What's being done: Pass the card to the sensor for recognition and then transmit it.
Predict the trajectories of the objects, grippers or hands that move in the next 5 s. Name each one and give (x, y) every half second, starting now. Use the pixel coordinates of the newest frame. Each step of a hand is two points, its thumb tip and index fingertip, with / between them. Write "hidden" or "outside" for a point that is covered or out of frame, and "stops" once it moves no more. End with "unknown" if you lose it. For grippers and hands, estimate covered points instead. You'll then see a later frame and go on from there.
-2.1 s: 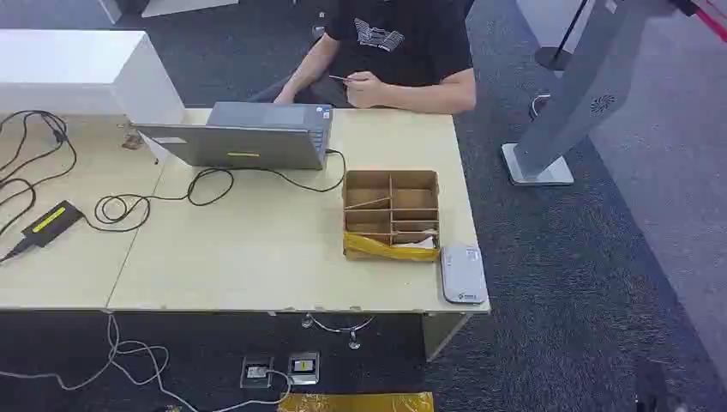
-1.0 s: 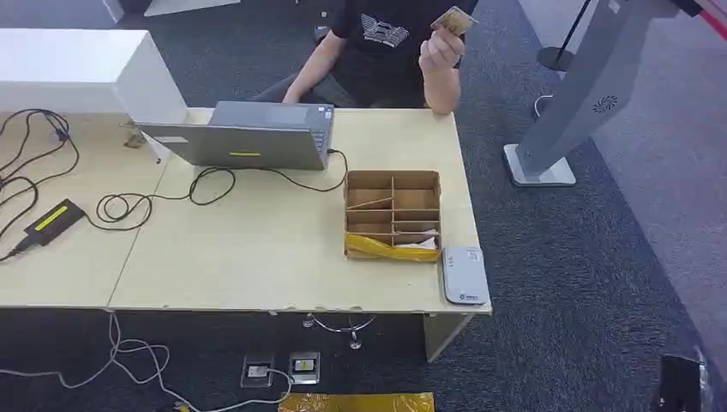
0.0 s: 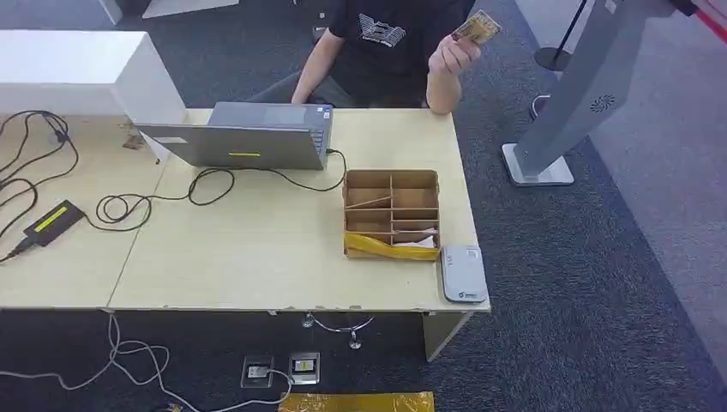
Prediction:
gold printed card: (477, 28) (479, 34) (479, 46) (475, 66) (471, 86) (469, 134) (495, 157) (509, 160) (522, 167) (540, 184) (526, 228)
hand (human) on the left: (457, 38)/(461, 39) (457, 40)/(463, 42) (457, 48)/(462, 51) (455, 63)/(457, 68) (453, 79)/(452, 85) (451, 127)/(473, 131) (476, 151)/(498, 155) (485, 156)/(506, 159) (480, 149)/(495, 152) (408, 90)/(404, 97) (354, 69)/(352, 75)
right hand (silver robot): outside outside outside outside (548, 166)/(558, 102) (508, 168)/(509, 113) (512, 166)/(509, 112) (521, 168)/(517, 128) (529, 172)/(529, 154) (538, 190)/(541, 167) (525, 229)/(527, 207)

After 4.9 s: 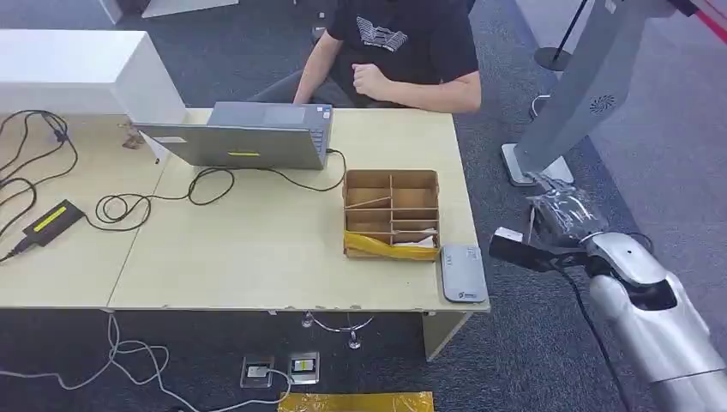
gold printed card: (532, 224) (504, 241) (480, 253) (467, 255) (492, 204) (478, 171) (450, 158) (437, 142) (432, 144) (403, 105) (371, 92)
hand (human) on the left: (354, 67)/(353, 73) (350, 77)/(349, 83) (350, 77)/(349, 83) (350, 77)/(349, 83) (352, 71)/(351, 77) (399, 74)/(397, 82) (417, 125)/(436, 140) (413, 139)/(432, 149) (420, 142)/(437, 150) (404, 104)/(397, 117) (381, 88)/(376, 100)
right hand (silver robot): (530, 225)/(532, 204) (505, 241)/(507, 222) (479, 253)/(477, 236) (466, 256)/(462, 239) (491, 205)/(492, 186) (478, 172)/(478, 149) (452, 159)/(445, 143) (440, 143)/(433, 125) (436, 145)/(429, 125) (429, 165)/(419, 109) (440, 195)/(433, 130)

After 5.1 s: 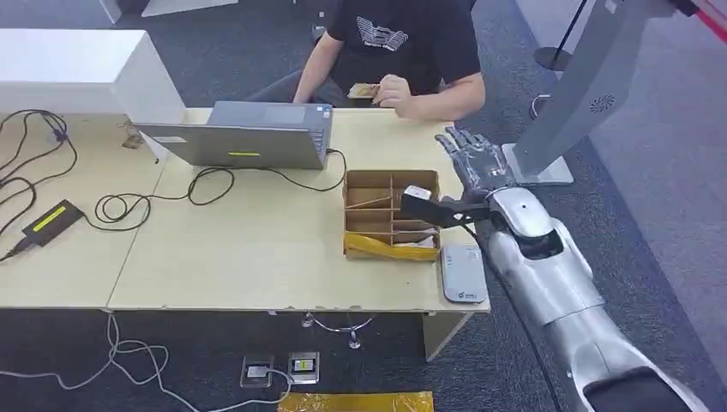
gold printed card: (365, 91) (367, 106) (362, 113) (356, 117) (356, 115) (356, 116) (354, 115) (356, 119) (357, 121) (359, 120) hidden
hand (human) on the left: (376, 86)/(374, 98) (367, 99)/(363, 88) (361, 106)/(354, 95) (356, 112)/(345, 105) (356, 109)/(345, 100) (357, 110)/(345, 101) (357, 110)/(349, 107) (357, 113)/(348, 115) (359, 113)/(349, 112) (359, 114)/(350, 109) (356, 119)/(350, 121)
right hand (silver robot): (443, 201)/(437, 137) (470, 219)/(483, 142) (460, 235)/(472, 161) (441, 250)/(448, 183) (413, 261)/(424, 193) (404, 262)/(413, 193) (395, 248)/(401, 183) (393, 251)/(398, 187) (393, 253)/(398, 192) stops

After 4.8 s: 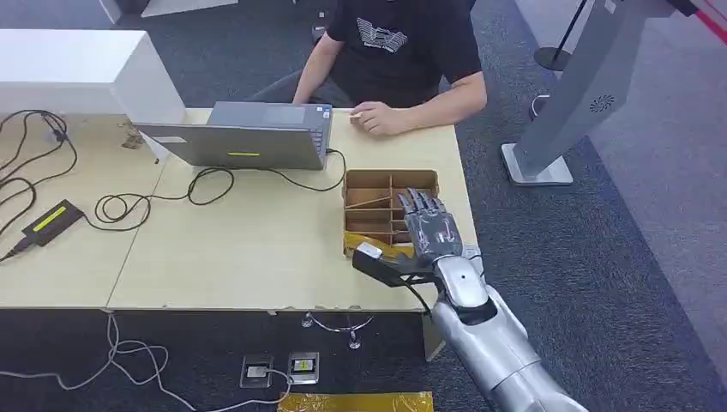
thin brown card: (416, 232) (416, 232) (416, 232) (416, 234) (415, 235) (413, 237) (410, 239) (408, 241) (408, 224) (417, 191) (423, 157)
hand (human) on the left: (358, 116)/(350, 113) (355, 122)/(351, 130) (355, 122)/(352, 131) (355, 122)/(351, 130) (354, 122)/(351, 130) (354, 122)/(350, 130) (354, 122)/(350, 130) (354, 122)/(351, 130) (354, 122)/(351, 130) (355, 120)/(351, 128) (375, 118)/(377, 130)
right hand (silver robot): (395, 255)/(400, 195) (400, 253)/(402, 197) (407, 238)/(408, 197) (405, 235)/(416, 193) (403, 233)/(421, 193) (399, 235)/(413, 212) (397, 238)/(408, 224) (395, 240)/(404, 226) (405, 220)/(410, 204) (423, 189)/(421, 173) (427, 157)/(423, 143)

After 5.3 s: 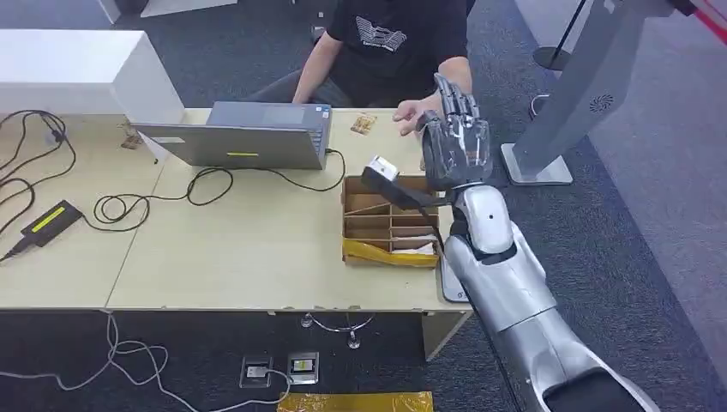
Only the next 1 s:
thin brown card: (421, 137) (393, 121) (365, 106)
hand (human) on the left: (395, 117)/(403, 133) (383, 109)/(388, 123) (370, 101)/(373, 113)
right hand (silver robot): (424, 138)/(420, 123) (417, 150)/(416, 109) (411, 162)/(412, 96)

